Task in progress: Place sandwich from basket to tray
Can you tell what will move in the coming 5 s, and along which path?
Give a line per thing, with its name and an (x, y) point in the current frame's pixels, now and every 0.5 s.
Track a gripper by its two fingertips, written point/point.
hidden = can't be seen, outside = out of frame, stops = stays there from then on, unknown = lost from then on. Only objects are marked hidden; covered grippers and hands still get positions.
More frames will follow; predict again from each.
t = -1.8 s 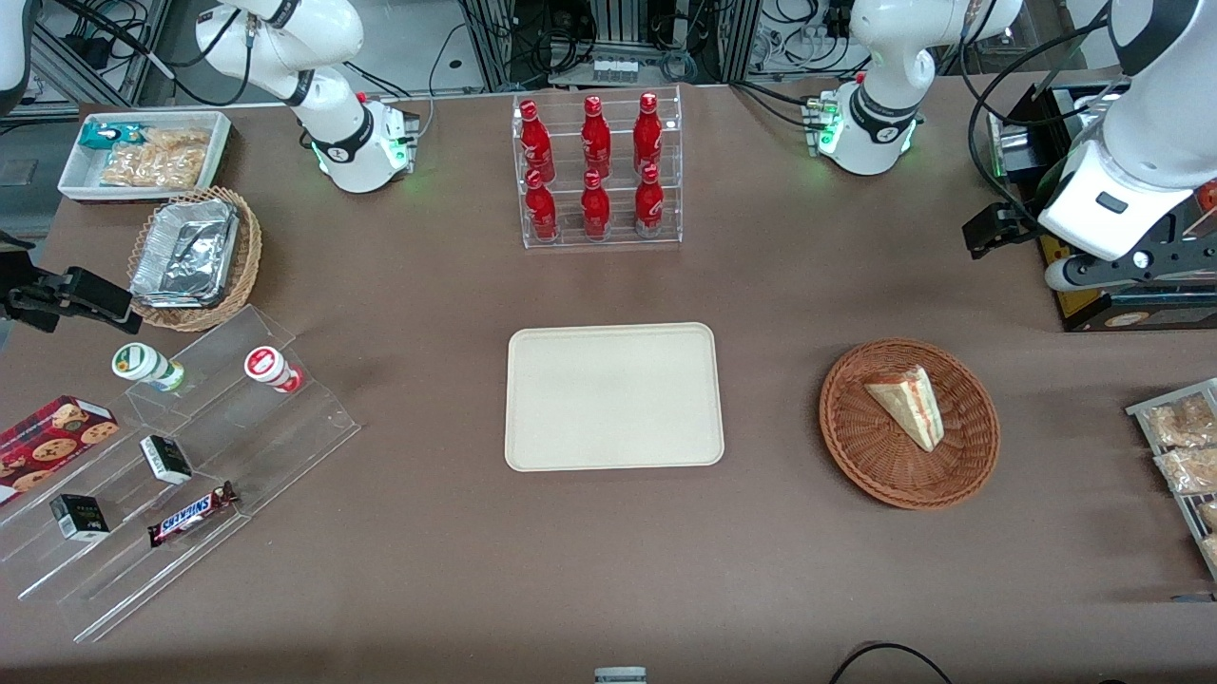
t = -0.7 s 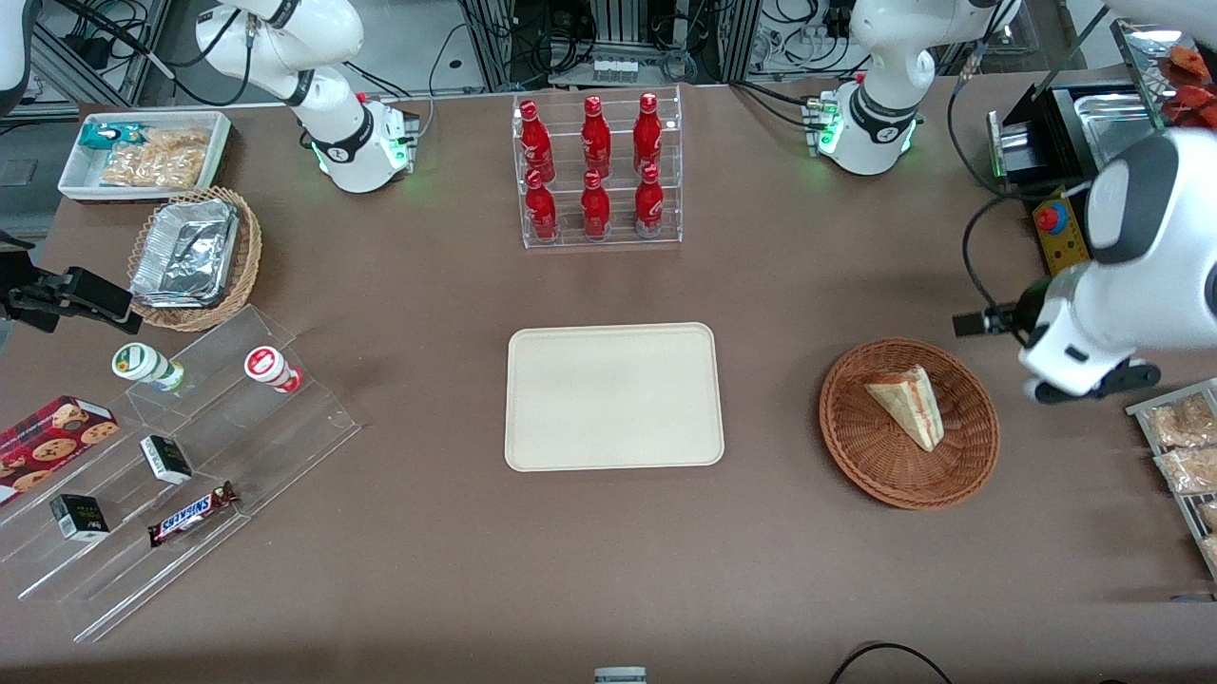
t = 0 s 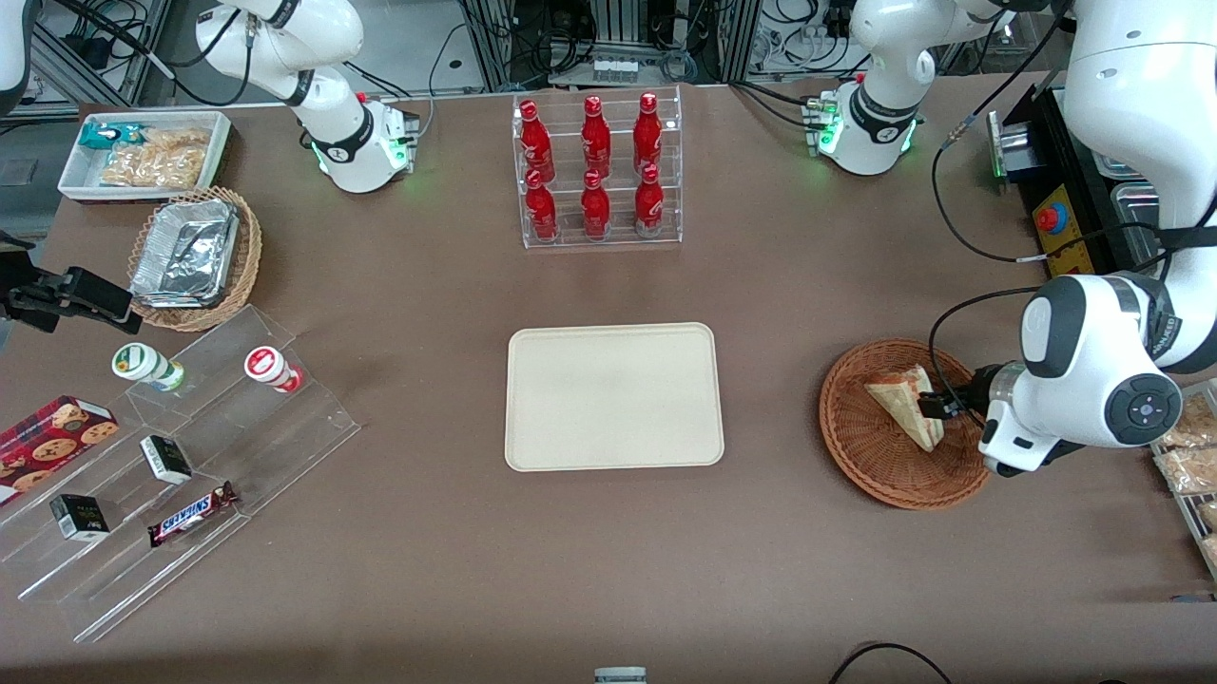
triangular sandwich: (909, 405) (909, 405) (909, 405) (905, 408) (870, 412) (795, 406) (720, 401) (670, 397) (668, 398) (663, 399) (647, 396)
gripper: (925, 396)/(977, 374) (908, 403)/(955, 380) (875, 403)/(919, 379) (881, 395)/(903, 383) (858, 411)/(868, 407) (680, 361)/(692, 358) (647, 368)/(660, 364) stops

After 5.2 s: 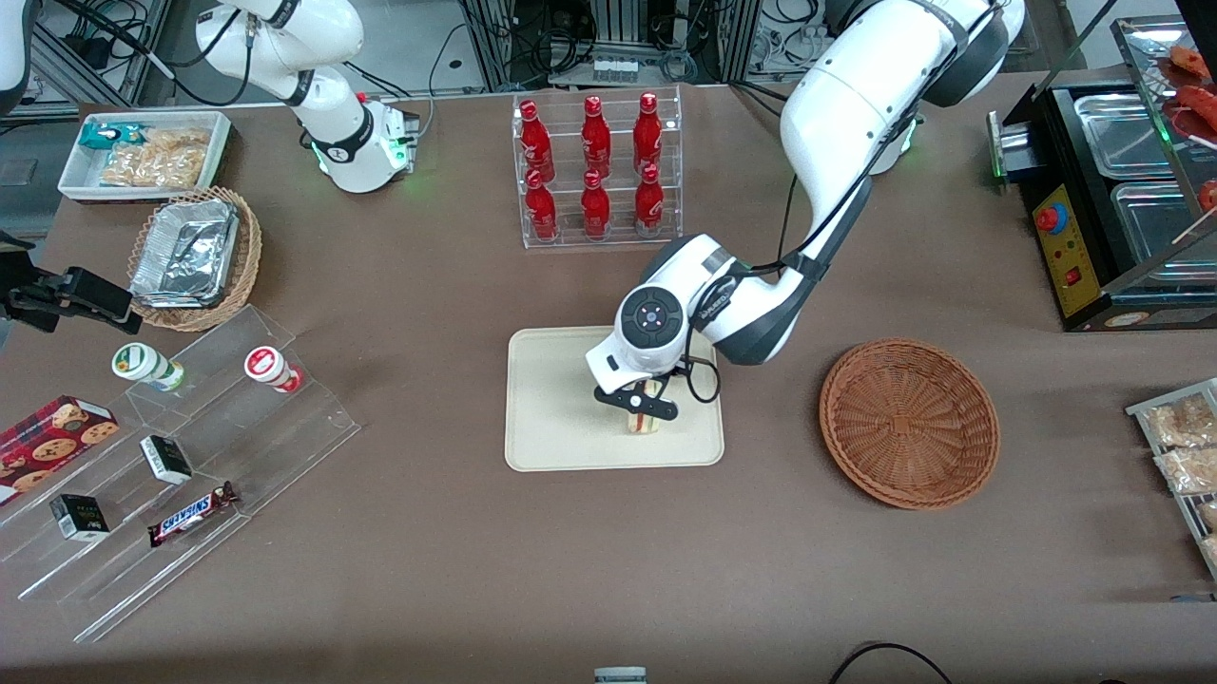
gripper: (644, 364)/(657, 368) (631, 363)/(647, 367) (618, 364)/(658, 371) (612, 366)/(661, 375) (667, 344)/(726, 346) (864, 320)/(941, 311) (992, 290)/(1074, 275) (982, 254)/(1062, 240) (985, 250)/(1063, 236) (985, 254)/(1064, 240) (981, 259)/(1059, 246)

